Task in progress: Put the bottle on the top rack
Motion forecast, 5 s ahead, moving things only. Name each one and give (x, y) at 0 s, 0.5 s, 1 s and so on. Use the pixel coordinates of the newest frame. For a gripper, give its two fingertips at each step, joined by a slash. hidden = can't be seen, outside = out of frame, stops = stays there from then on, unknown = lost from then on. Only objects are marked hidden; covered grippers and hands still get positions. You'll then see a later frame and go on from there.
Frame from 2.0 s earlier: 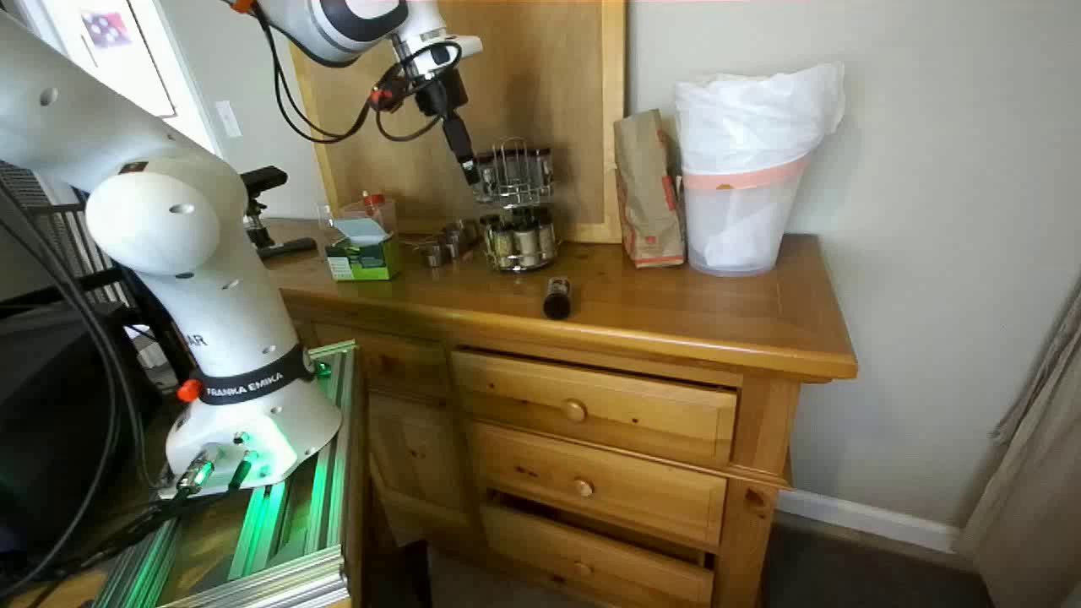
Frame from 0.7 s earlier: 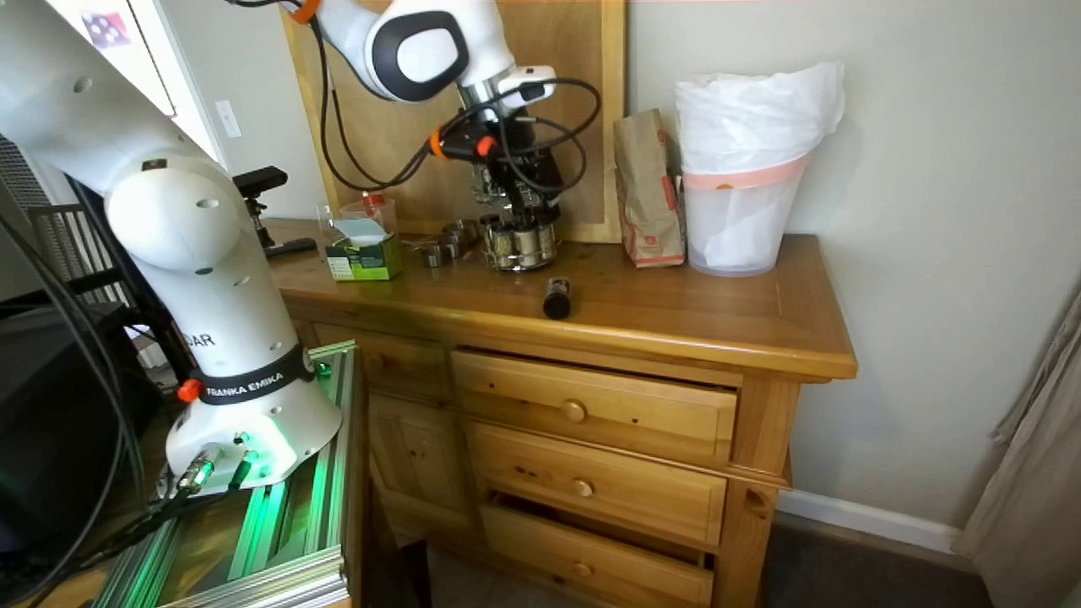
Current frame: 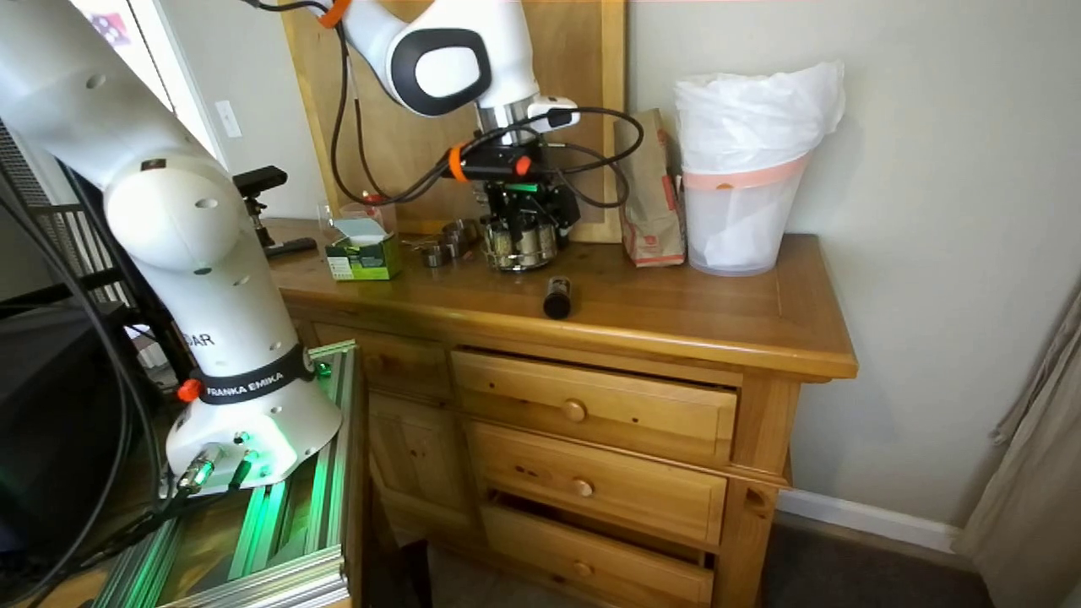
gripper: (563, 248)/(520, 241) (567, 265)/(518, 269) (558, 282)/(506, 286) (562, 286)/(511, 290) (571, 291)/(519, 294) (576, 299)/(522, 298) (583, 294)/(529, 295) (578, 299)/(523, 300) (569, 304)/(516, 304) stops

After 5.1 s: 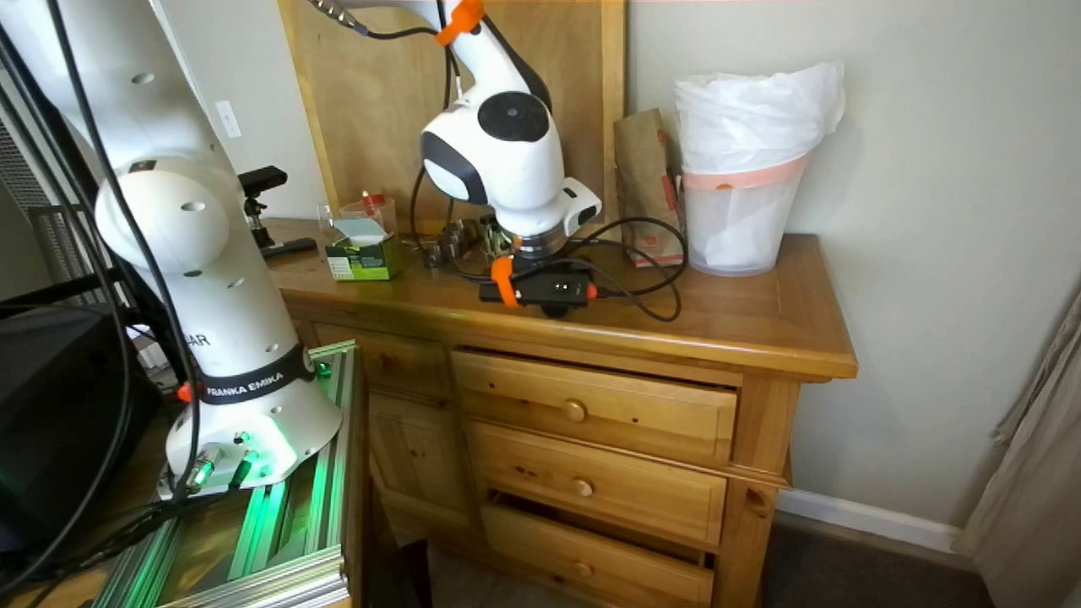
glass spice bottle with black cap: (556, 297) (556, 297) (564, 296) (575, 288) (600, 289) (630, 295) (633, 248) (660, 219) (652, 207) (622, 182) (578, 142)
gripper: (573, 306)/(527, 303) (574, 304)/(540, 303) (579, 305)/(552, 305) (585, 286)/(560, 295) (624, 285)/(600, 302) (648, 299)/(623, 319) (638, 233)/(617, 254) (677, 206)/(659, 234) (672, 196)/(656, 224) (626, 180)/(616, 200) (578, 131)/(573, 141)

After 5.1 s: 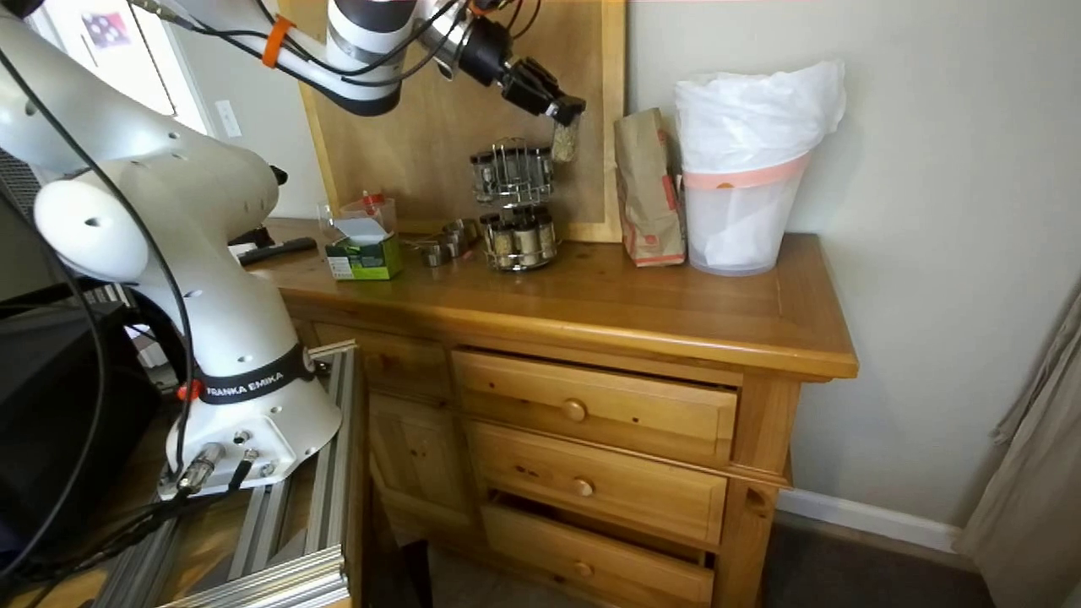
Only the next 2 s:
glass spice bottle with black cap: (566, 132) (553, 120) (538, 113) (520, 137) (523, 148)
gripper: (573, 111)/(570, 121) (568, 101)/(567, 109) (538, 92)/(546, 100) (516, 126)/(527, 133) (522, 130)/(533, 137)

